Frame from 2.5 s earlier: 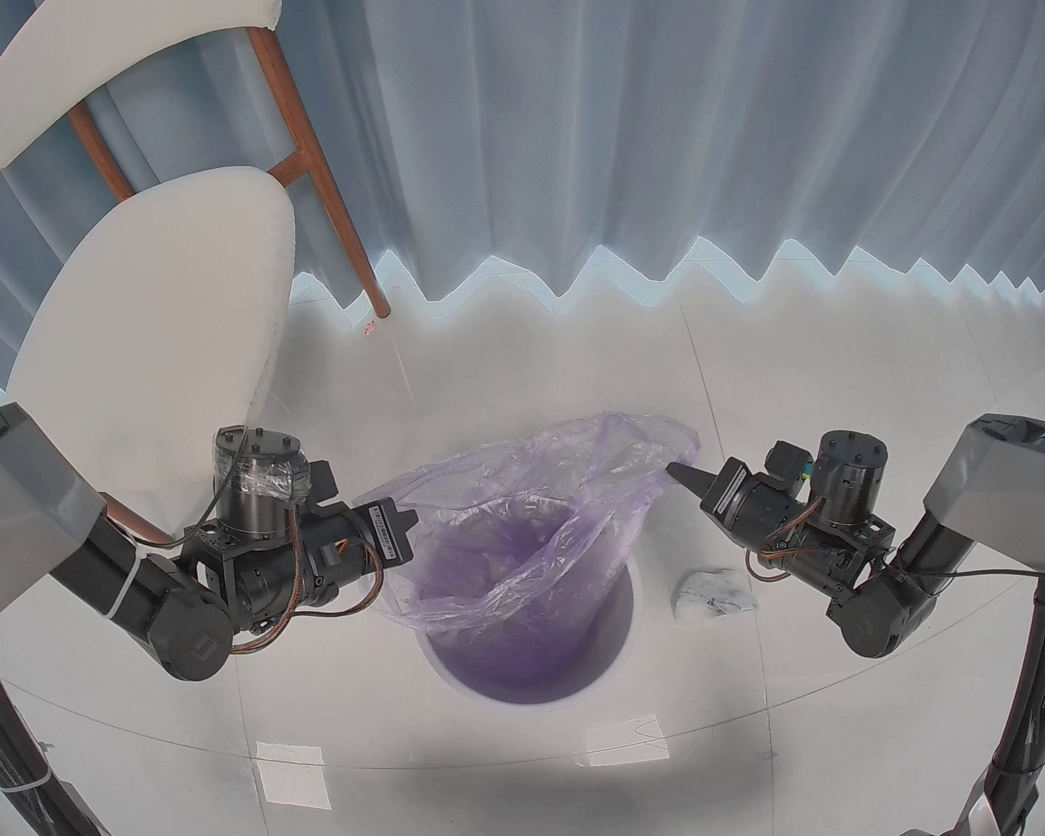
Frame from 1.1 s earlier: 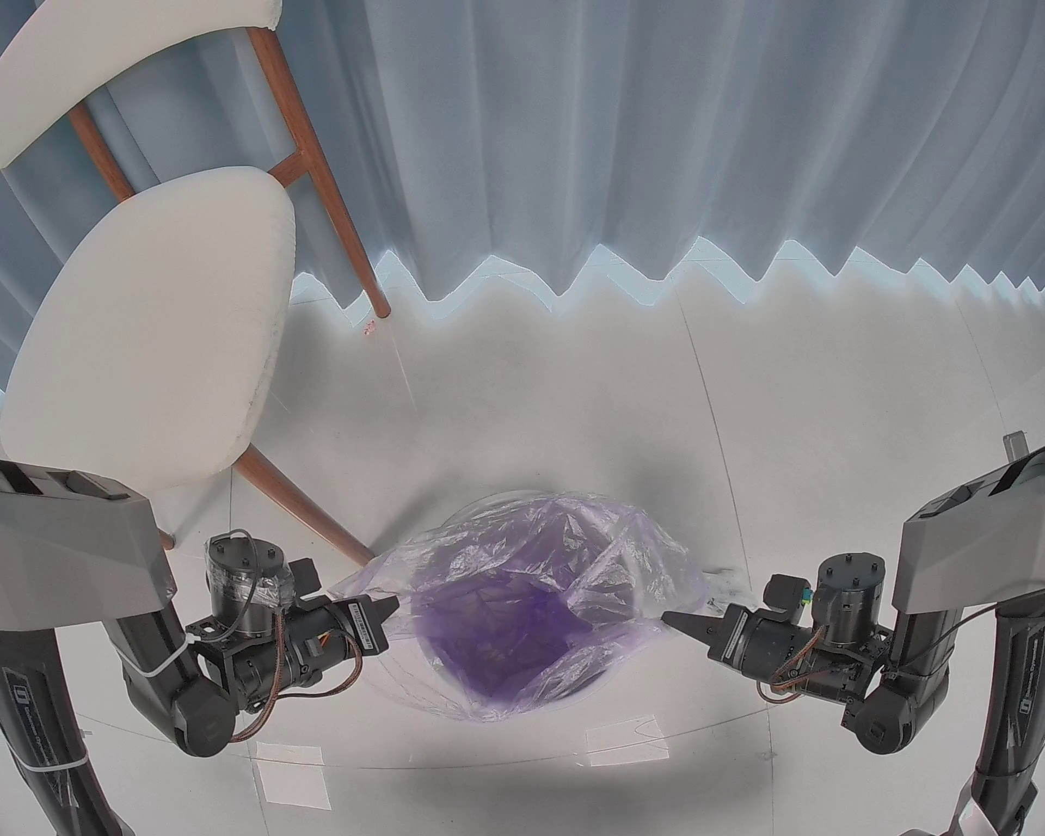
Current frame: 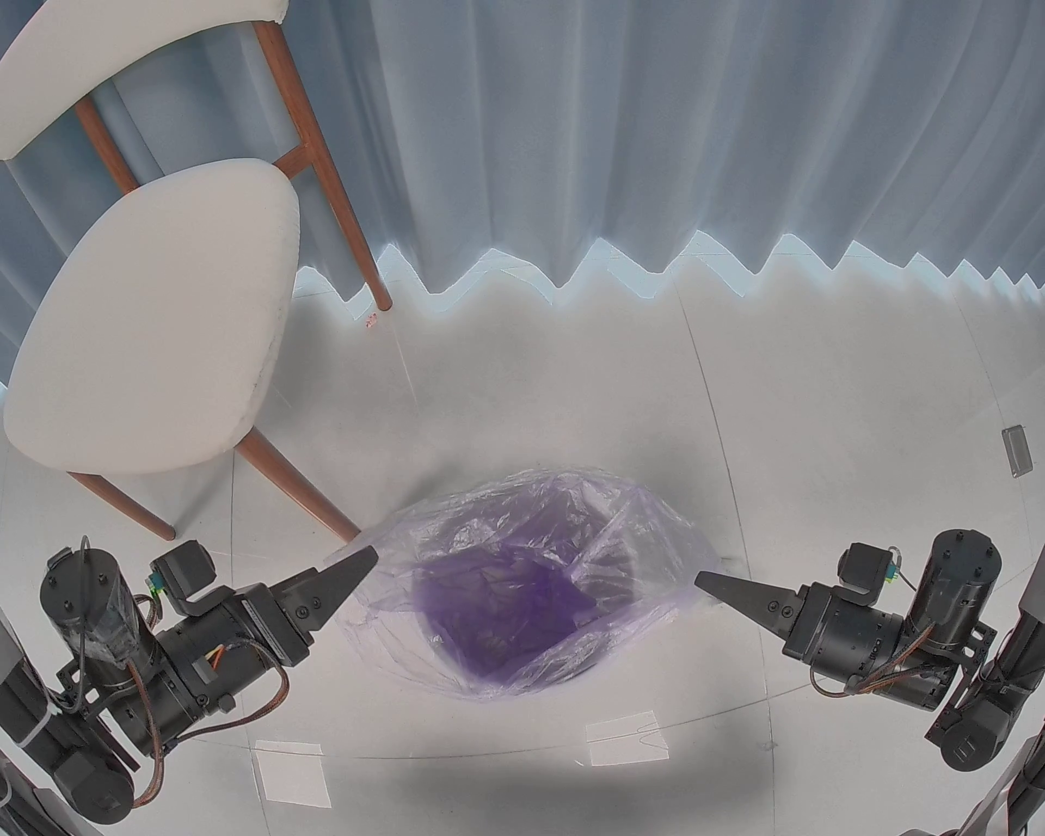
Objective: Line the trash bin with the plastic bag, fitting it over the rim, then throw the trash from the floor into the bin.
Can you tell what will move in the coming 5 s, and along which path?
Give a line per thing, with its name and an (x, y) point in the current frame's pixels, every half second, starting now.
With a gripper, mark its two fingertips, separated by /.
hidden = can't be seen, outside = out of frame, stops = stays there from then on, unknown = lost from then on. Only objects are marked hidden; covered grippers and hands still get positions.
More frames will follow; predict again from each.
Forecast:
purple plastic bag: (526, 585) (521, 525) (519, 493) (519, 493) (520, 493) (523, 489) (526, 483) (531, 484) (543, 502) (545, 522) (535, 521)
robot's left gripper: (316, 573)/(371, 557) (343, 612)/(400, 597) (384, 653)/(440, 624) (404, 600)/(440, 560) (428, 586)/(430, 584) (424, 577)/(426, 575) (421, 570)/(423, 567) (420, 571)/(422, 569) (419, 595)/(421, 593) (405, 617)/(408, 615) (412, 595)/(414, 593)
robot's right gripper: (703, 587)/(731, 605) (709, 581)/(736, 600) (707, 584)/(736, 603) (704, 586)/(734, 606) (696, 592)/(728, 611) (645, 546)/(681, 568) (663, 511)/(696, 538) (674, 518)/(676, 519) (687, 594)/(689, 595) (667, 612)/(669, 613) (665, 578)/(667, 579)

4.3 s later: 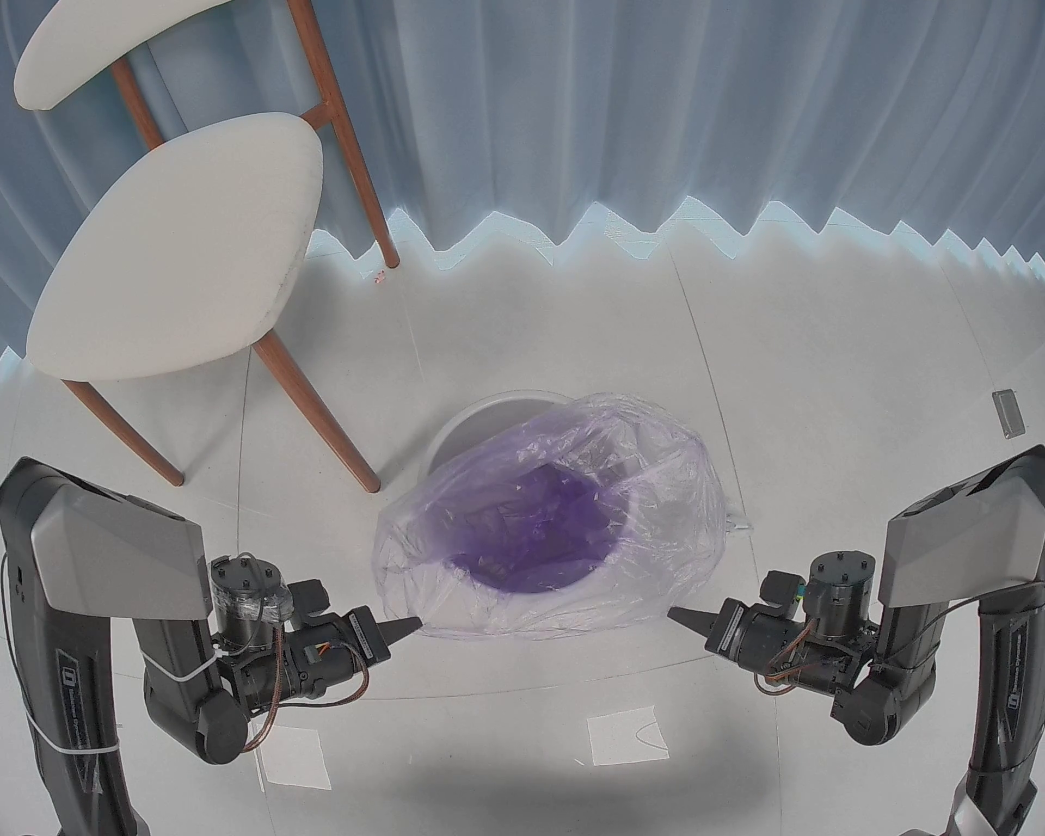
purple plastic bag: (552, 522) (535, 521) (534, 520) (532, 516) (532, 517) (532, 517) (532, 540) (535, 590) (537, 647) stops
robot's left gripper: (415, 625)/(417, 624) (402, 600)/(404, 598) (421, 598)/(423, 597) (402, 611)/(438, 589) (387, 609)/(438, 579) (339, 507)/(396, 487) (306, 495)/(364, 498) (315, 502)/(373, 506) (374, 540)/(423, 524) (370, 534)/(424, 577) (384, 551)/(444, 594)
robot's right gripper: (675, 617)/(677, 619) (662, 590)/(664, 592) (670, 572)/(672, 573) (656, 568)/(690, 591) (666, 585)/(700, 610) (708, 577)/(728, 581) (734, 577)/(750, 572) (738, 572)/(756, 564) (735, 576)/(759, 561) (727, 582)/(758, 566) (721, 592)/(752, 572)

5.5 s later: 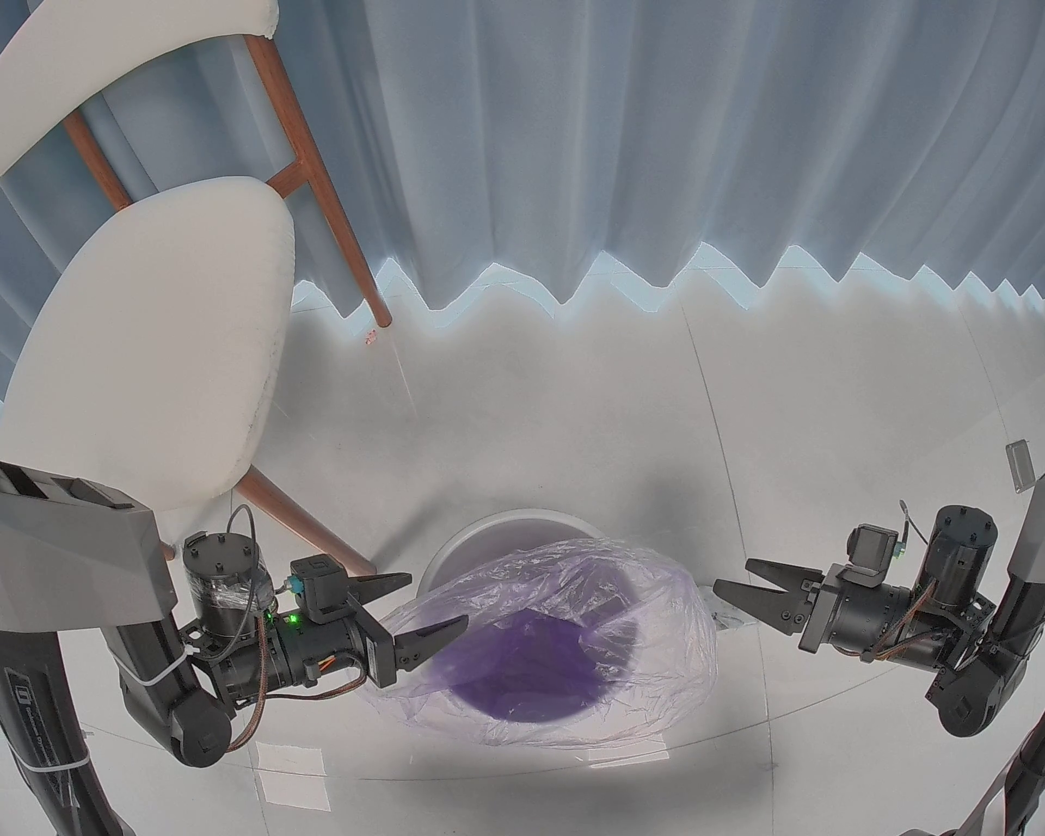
purple plastic bag: (537, 647) (537, 647) (538, 646) (539, 644) (542, 629) (546, 612) (546, 592) (540, 590) (540, 595) stops
robot's left gripper: (409, 579)/(462, 621) (442, 586)/(445, 588) (452, 584)/(456, 586) (455, 578)/(459, 580) (456, 580)/(460, 583) (455, 568)/(459, 570) (456, 510)/(460, 511) (436, 488)/(440, 488) (442, 496)/(446, 496) (442, 494)/(446, 494) (419, 499)/(483, 505)
robot's right gripper: (720, 593)/(751, 573) (712, 567)/(746, 547) (672, 569)/(709, 545) (655, 578)/(693, 557) (674, 569)/(676, 568) (679, 555)/(681, 554) (676, 470)/(678, 470) (664, 452)/(667, 453) (661, 472)/(663, 472) (663, 482)/(666, 482) (654, 480)/(683, 490)

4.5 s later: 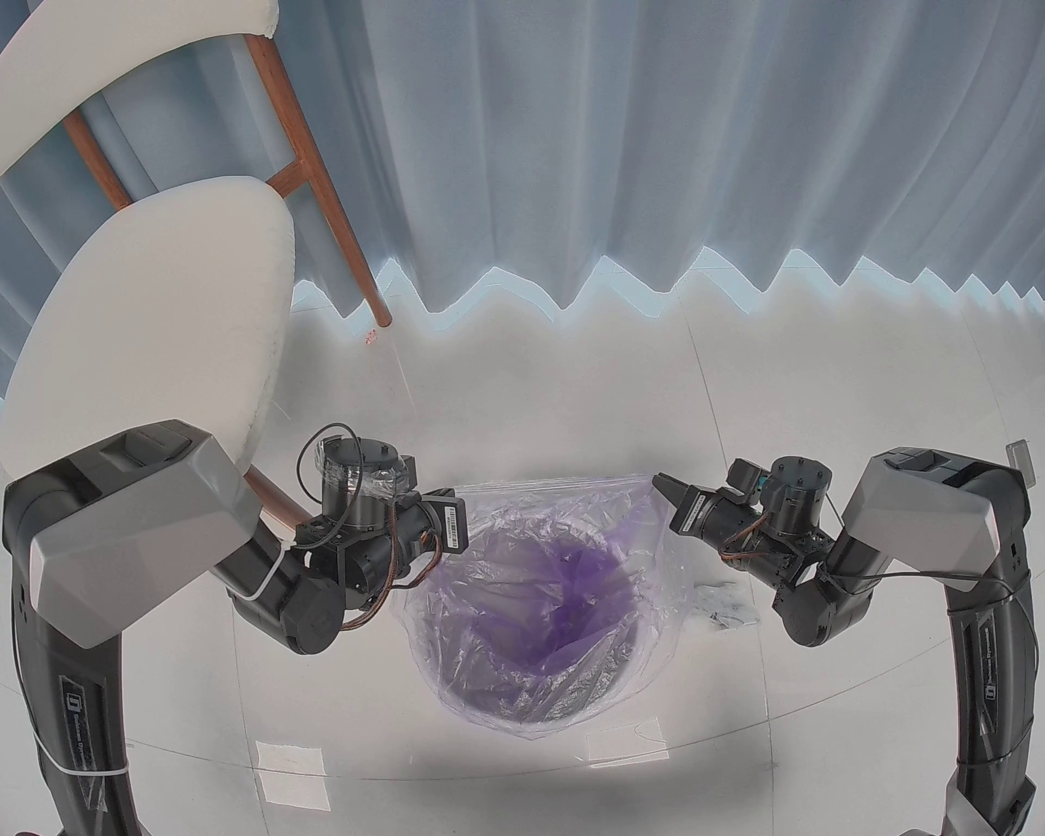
purple plastic bag: (542, 599) (542, 600) (542, 601) (542, 601) (542, 601) (542, 601) (539, 601) (527, 604) (518, 609) stops
robot's left gripper: (442, 494)/(446, 494) (419, 499)/(483, 505) (389, 501)/(475, 509) (355, 592)/(433, 585) (379, 620)/(446, 609) (388, 658)/(455, 651) (417, 663)/(432, 662) (400, 661)/(403, 661) (385, 666)/(388, 666) (397, 675)/(400, 674) (395, 678)/(403, 677)
robot's right gripper: (663, 482)/(666, 482) (654, 480)/(683, 490) (662, 468)/(700, 489) (693, 467)/(729, 491) (711, 451)/(745, 477) stops

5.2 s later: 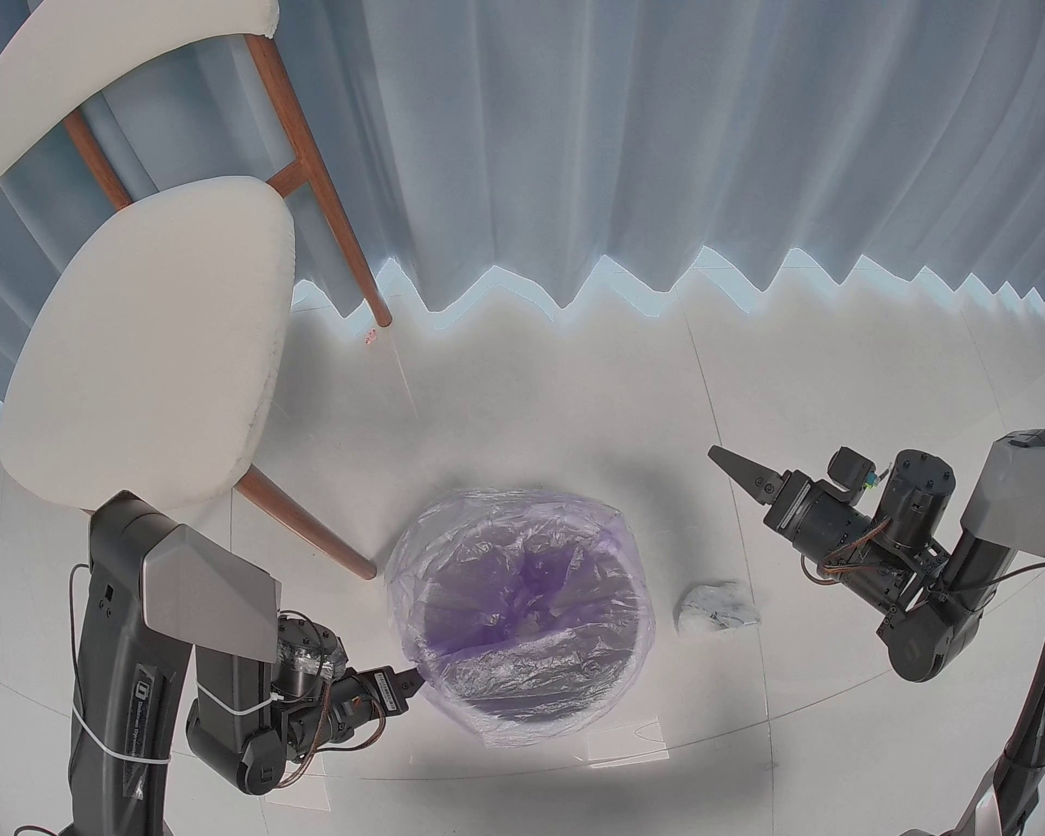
purple plastic bag: (521, 614) (519, 608) (518, 606) (518, 606) (519, 606) (519, 606) (523, 604) (529, 602) (531, 601) (531, 601) (478, 601)
robot's left gripper: (376, 682)/(424, 671) (347, 601)/(410, 582) (331, 524)/(380, 516) (314, 578)/(366, 559) (324, 657)/(376, 636) (343, 652)/(395, 633) (362, 626)/(417, 610) (354, 638)/(415, 627) (332, 646)/(394, 633) (308, 573)/(367, 552) (281, 488)/(338, 472)
robot's right gripper: (715, 457)/(749, 482) (714, 465)/(748, 489) (712, 489)/(745, 510) (712, 492)/(745, 512) (712, 490)/(745, 510) (712, 491)/(746, 510) (714, 485)/(747, 505) (715, 483)/(748, 503) (721, 476)/(753, 496) (722, 476)/(754, 496) (693, 493)/(727, 511)

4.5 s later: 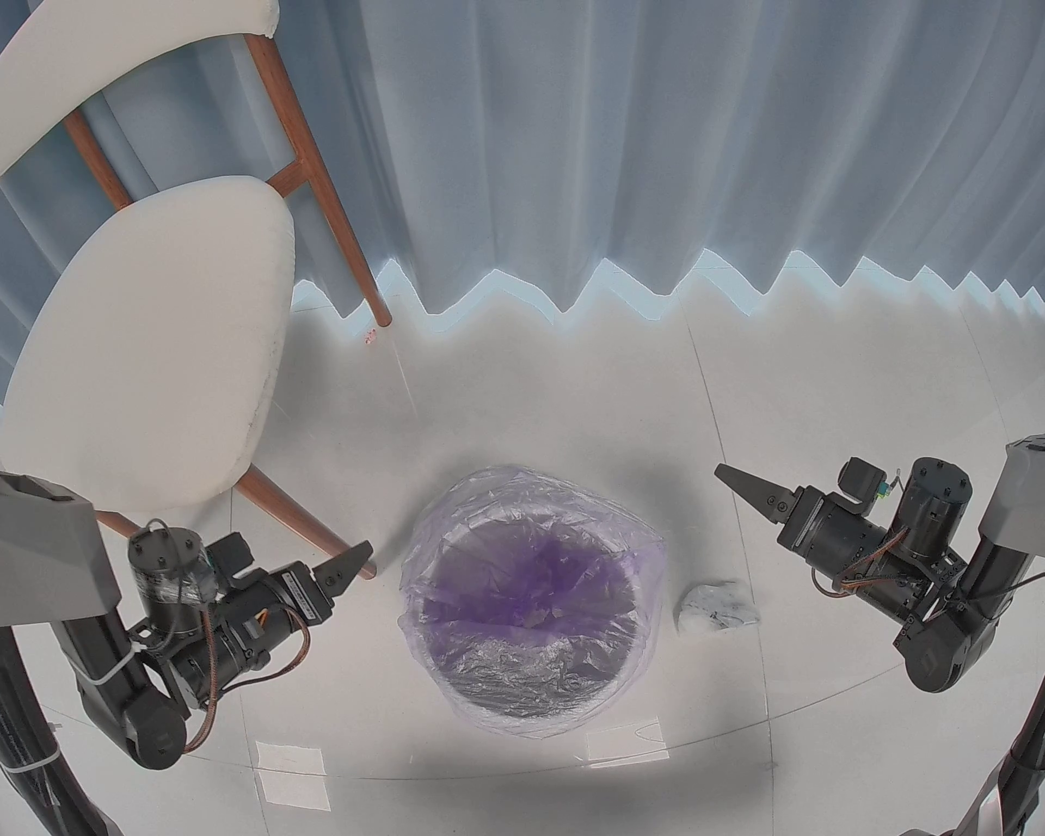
purple plastic bag: (531, 601) (478, 601) (426, 601) (371, 603) (354, 579) (357, 553) (358, 540) (357, 528) stops
robot's left gripper: (308, 573)/(367, 552) (281, 488)/(338, 472) (294, 424)/(346, 417) (301, 431)/(354, 431) (313, 437)/(361, 431) (312, 429)/(356, 416) (340, 482)/(394, 474) (357, 621)/(418, 615) (274, 621)/(330, 607) (282, 659)/(330, 672) (308, 688)/(344, 682)
robot's right gripper: (722, 476)/(754, 496) (693, 493)/(727, 511) (624, 549)/(665, 563) (548, 610)/(595, 613) (512, 620)/(558, 622) (499, 588)/(545, 595) (518, 588)/(566, 599) (632, 540)/(667, 567) (667, 524)/(693, 553) (679, 507)/(702, 538) (681, 501)/(703, 532)

